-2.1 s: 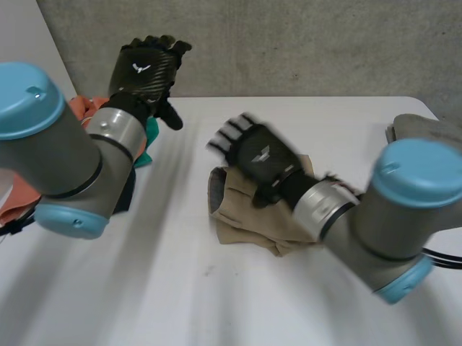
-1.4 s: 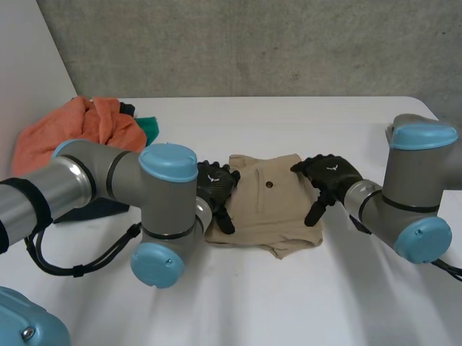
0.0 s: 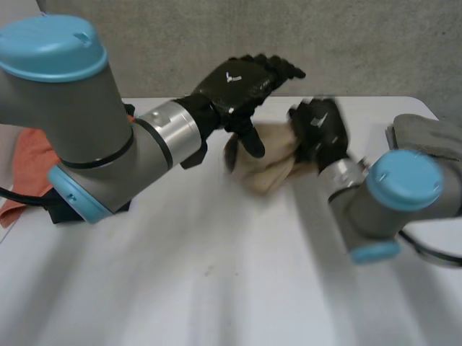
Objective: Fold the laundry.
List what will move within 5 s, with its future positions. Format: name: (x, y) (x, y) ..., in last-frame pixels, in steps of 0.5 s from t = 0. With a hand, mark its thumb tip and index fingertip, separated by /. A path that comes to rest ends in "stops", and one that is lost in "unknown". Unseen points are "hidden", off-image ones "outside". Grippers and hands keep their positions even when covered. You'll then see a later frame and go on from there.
tan shorts: (273, 155) (328, 145) (382, 134) (426, 126) stops
orange towel: (76, 150) (76, 150) (76, 150) (76, 150) (77, 150) (104, 136) (227, 63) (257, 161) (269, 200) (260, 200) (263, 137)
left robot hand: (259, 154)/(303, 75) (265, 153)/(312, 69) (272, 152)/(320, 63) (267, 140)/(311, 46) (196, 108)/(215, 23) (88, 132)/(97, 96) (184, 9)/(195, 0) (194, 119)/(204, 76) (190, 221)/(198, 170) (223, 194)/(224, 177) (178, 74)/(178, 55)
right robot hand: (298, 157)/(292, 130) outside outside outside (367, 109)/(349, 36) (333, 234)/(294, 176) (356, 217)/(325, 154) (384, 195)/(361, 129) (339, 194)/(305, 139) (295, 189)/(276, 170) (339, 80)/(325, 55)

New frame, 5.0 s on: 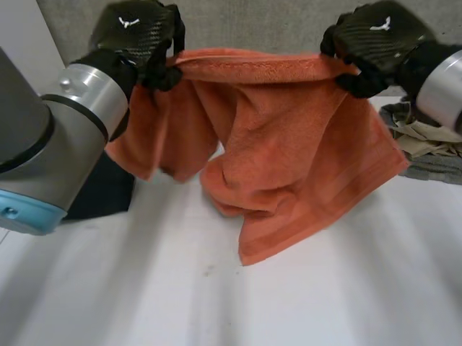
orange towel: (263, 137) (264, 128) (250, 131) (234, 177) (231, 180) (231, 180) (233, 179) (234, 178) (233, 170) (231, 157) (241, 178)
left robot hand: (178, 74)/(178, 55) (173, 56)/(178, 42) (170, 91)/(176, 77) (167, 203)/(174, 178) (138, 232)/(149, 187) (125, 225)/(135, 201) (119, 203)/(126, 183) (112, 182)/(116, 166) (102, 163)/(104, 148) (90, 145)/(91, 130) (114, 169)/(118, 153)
right robot hand: (339, 80)/(325, 55) (346, 76)/(337, 50) (332, 115)/(323, 93) (306, 211)/(295, 198) (307, 211)/(296, 198) (311, 208)/(299, 192) (326, 196)/(306, 172) (340, 185)/(313, 152) (356, 156)/(334, 127) (374, 114)/(365, 99) (364, 190)/(348, 165)

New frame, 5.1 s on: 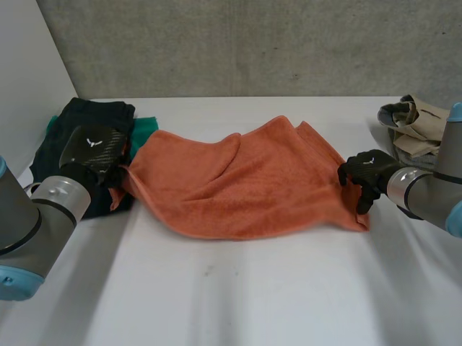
orange towel: (244, 184) (249, 185) (251, 180) (245, 162) (247, 169) (253, 179) (247, 175) (257, 197) (270, 217) (272, 173) (250, 63)
left robot hand: (121, 175)/(126, 160) (119, 177)/(122, 163) (125, 132)/(131, 119) (120, 95)/(118, 83) (113, 122)/(111, 110) (107, 148)/(106, 136) (106, 142)/(106, 129) (93, 206)/(104, 184) (92, 248)/(113, 220) (130, 163)/(143, 143) outside
right robot hand: (361, 211)/(342, 183) (363, 221)/(340, 187) (296, 251)/(285, 187) (318, 222)/(313, 172) (375, 201)/(361, 161) (392, 219)/(366, 176) (383, 226)/(360, 195) (421, 236)/(400, 210) (453, 241)/(435, 219) (431, 163)/(417, 143) (438, 45)/(430, 34)

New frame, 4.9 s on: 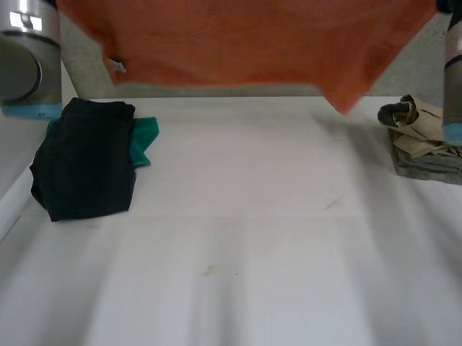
orange towel: (249, 40) (254, 159) (257, 201) (258, 192) (260, 183) (265, 183) (289, 189) (295, 196) (268, 200) (276, 205) (265, 211)
left robot hand: outside (95, 278)/(123, 244) (107, 250)/(132, 212) (126, 204)/(149, 159) (146, 158)/(165, 106) (146, 162)/(163, 97) (145, 172)/(162, 105) (136, 170)/(152, 98) (170, 173)/(190, 102) (211, 190)/(233, 121) (236, 211)/(252, 143)
right robot hand: (440, 9)/(435, 0) (431, 189)/(407, 169) (417, 239)/(389, 208) (398, 202)/(377, 159) (380, 166)/(366, 111) (398, 207)/(384, 170) (422, 191)/(406, 167) (311, 170)/(290, 142) (266, 216)/(251, 188) (341, 214)/(324, 179) (305, 209)/(289, 157)

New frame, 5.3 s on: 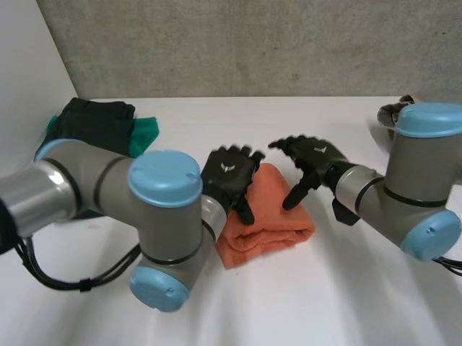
orange towel: (260, 215) (256, 215) (252, 213) (249, 205) (316, 107) (424, 48) (435, 98) (435, 113) stops
black shorts: (85, 160) (85, 160) (85, 160) (85, 160) (85, 160) (85, 160) (85, 160) (85, 160) (85, 160) (85, 150) (165, 180)
left robot hand: (250, 221)/(262, 155) (223, 214)/(238, 148) (256, 195)/(297, 120) (255, 189)/(299, 117) (249, 158)/(294, 77) (246, 145)/(291, 59) (249, 164)/(294, 83) (264, 155)/(317, 64) (121, 129)/(154, 68) (84, 117)/(97, 90) (214, 164)/(234, 122)
right robot hand: (286, 207)/(270, 146) (292, 222)/(260, 164) (278, 251)/(244, 196) (274, 229)/(249, 195) (342, 120)/(326, 88) outside outside outside (339, 171)/(311, 105) (344, 201)/(316, 138) (367, 204)/(345, 139)

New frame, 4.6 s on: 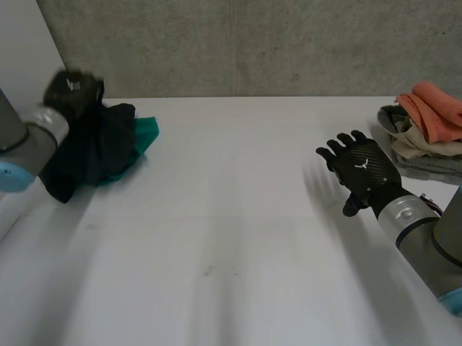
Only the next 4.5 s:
black shorts: (85, 146) (196, 193) (218, 202) (218, 203) (217, 200) (245, 136) (307, 182) (335, 234) (334, 237) (327, 226)
left robot hand: (92, 115)/(100, 97) (261, 183)/(286, 132) (200, 186)/(221, 133) (233, 260)/(266, 191) (269, 240)/(288, 205) outside (178, 108)/(181, 91) (206, 156)/(213, 126) (258, 235)/(272, 190) (240, 182)/(247, 158)
right robot hand: (346, 213)/(318, 151) (375, 200)/(356, 135) (363, 219)/(341, 154) (322, 217)/(301, 168) (315, 196)/(296, 166) outside (343, 110)/(336, 92) (335, 114)/(328, 93) (331, 127)/(323, 108) (332, 129)/(324, 109)

